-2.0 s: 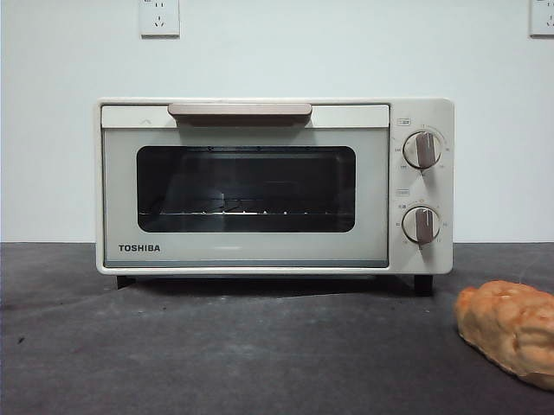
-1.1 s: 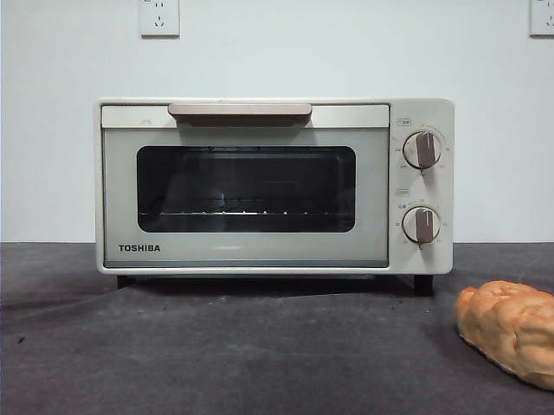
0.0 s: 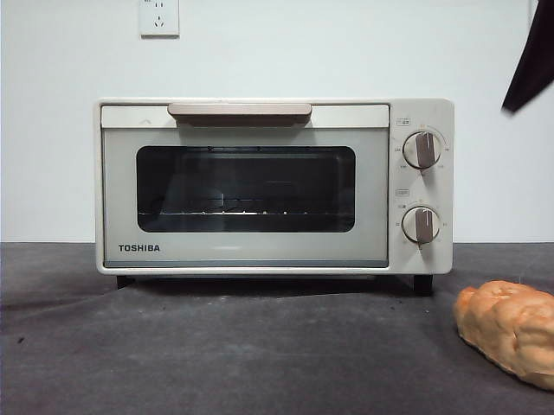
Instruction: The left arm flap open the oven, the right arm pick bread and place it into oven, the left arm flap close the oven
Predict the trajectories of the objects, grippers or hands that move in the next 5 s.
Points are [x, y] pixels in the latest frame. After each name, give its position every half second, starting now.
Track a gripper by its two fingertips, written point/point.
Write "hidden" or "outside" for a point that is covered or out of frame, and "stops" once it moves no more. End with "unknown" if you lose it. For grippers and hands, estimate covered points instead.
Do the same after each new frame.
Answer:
golden bread loaf: [514, 333] [514, 333] [514, 324] [514, 235] [521, 78] [523, 44] [522, 43] [522, 43] [517, 45] [461, 63] [337, 118]
oven door with glass window: [246, 185] [246, 185] [246, 185] [246, 185] [246, 185] [246, 185] [244, 187] [237, 203] [232, 240] [228, 297] [228, 297]
left gripper: outside outside outside outside [171, 37]/[178, 29] [223, 102]/[230, 96] [237, 114]/[245, 109] [217, 170]/[227, 165] [186, 119]/[196, 114] [112, 49]/[123, 41] [21, 106]/[35, 98]
right gripper: [506, 112]/[552, 121] [463, 273]/[552, 278] [477, 313]/[528, 296] [482, 219]/[534, 211] [499, 70]/[549, 68] [503, 37]/[552, 41] [501, 35]/[551, 41] [501, 35]/[551, 40] [494, 36]/[545, 42] [430, 48]/[485, 56] [309, 92]/[360, 105]

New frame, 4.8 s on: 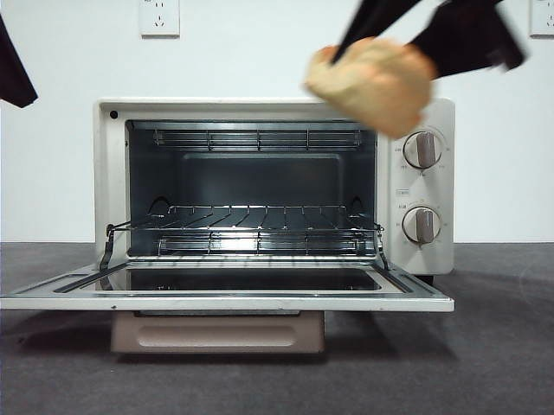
golden bread loaf: [370, 86] [281, 171] [286, 189] [283, 197] [288, 199] [291, 200] [291, 200] [291, 200] [291, 200] [291, 199] [292, 192]
oven door with glass window: [228, 297] [228, 297] [228, 297] [228, 297] [228, 297] [228, 297] [228, 297] [228, 297] [228, 297] [228, 295] [229, 258]
left gripper: [22, 106]/[36, 98] [18, 106]/[32, 98] [17, 107]/[31, 98] [16, 107]/[31, 99] [17, 107]/[32, 98] [25, 99]/[39, 91] [29, 95]/[42, 86] outside outside [42, 309]/[50, 300] [67, 290]/[74, 279]
right gripper: [332, 62]/[394, 73] [271, 142]/[305, 157] [273, 166]/[315, 184] [269, 166]/[325, 185] [267, 128]/[338, 151] [290, 57]/[367, 98] [341, 10]/[417, 52] [368, 0]/[444, 43] stops

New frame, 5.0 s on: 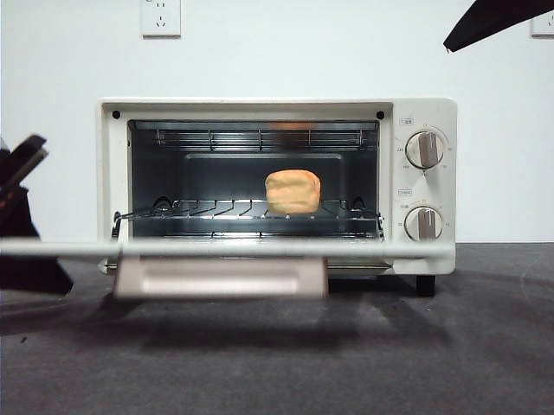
oven door with glass window: [229, 261] [242, 183] stops
left gripper: [66, 294]/[73, 284] [91, 188]/[94, 179] [92, 158]/[95, 149] [54, 22]/[62, 12] outside outside outside outside outside outside outside
right gripper: [369, 0]/[445, 45] [365, 0]/[441, 42] [366, 0]/[442, 43] [369, 0]/[445, 42] [367, 0]/[444, 41] [351, 0]/[427, 27] [339, 0]/[415, 17] [339, 0]/[415, 17] [339, 0]/[415, 17] [339, 0]/[415, 17] [352, 0]/[427, 18]

